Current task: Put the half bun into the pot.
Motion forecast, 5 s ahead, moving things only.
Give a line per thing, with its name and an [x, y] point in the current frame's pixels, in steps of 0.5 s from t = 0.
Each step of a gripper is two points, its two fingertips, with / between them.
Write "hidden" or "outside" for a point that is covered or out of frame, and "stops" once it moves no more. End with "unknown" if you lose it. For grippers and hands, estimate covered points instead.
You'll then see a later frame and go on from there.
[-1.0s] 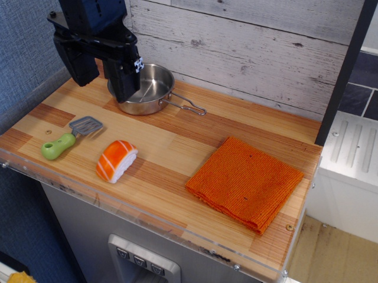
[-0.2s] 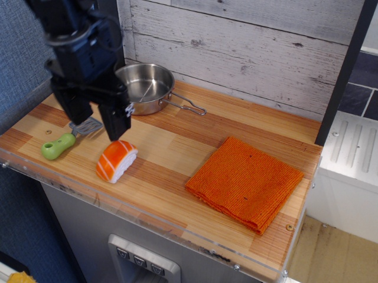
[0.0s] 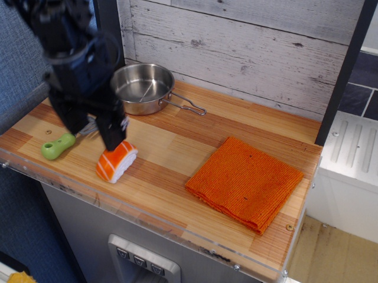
orange and white salmon sushi toy: [117, 161] [116, 160] [115, 160] [116, 158] [110, 147] [116, 104] [127, 69] [141, 82] [145, 91] [147, 94] [148, 96]
black robot gripper: [77, 130]/[114, 147] [87, 147]/[123, 163] [97, 163]/[131, 180] [102, 163]/[124, 174] [96, 150]/[118, 162] [102, 108]/[125, 118] [110, 76]/[136, 81] [127, 87]/[149, 93] [128, 98]/[155, 103] [127, 102]/[157, 107] [126, 94]/[159, 104]

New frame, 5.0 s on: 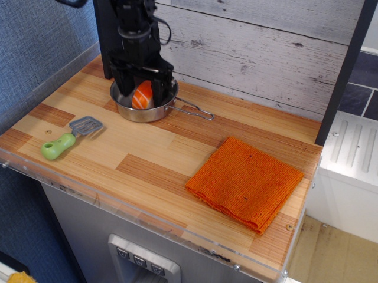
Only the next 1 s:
black robot gripper: [126, 94]/[159, 104] [120, 72]/[153, 82] [115, 50]/[147, 60]

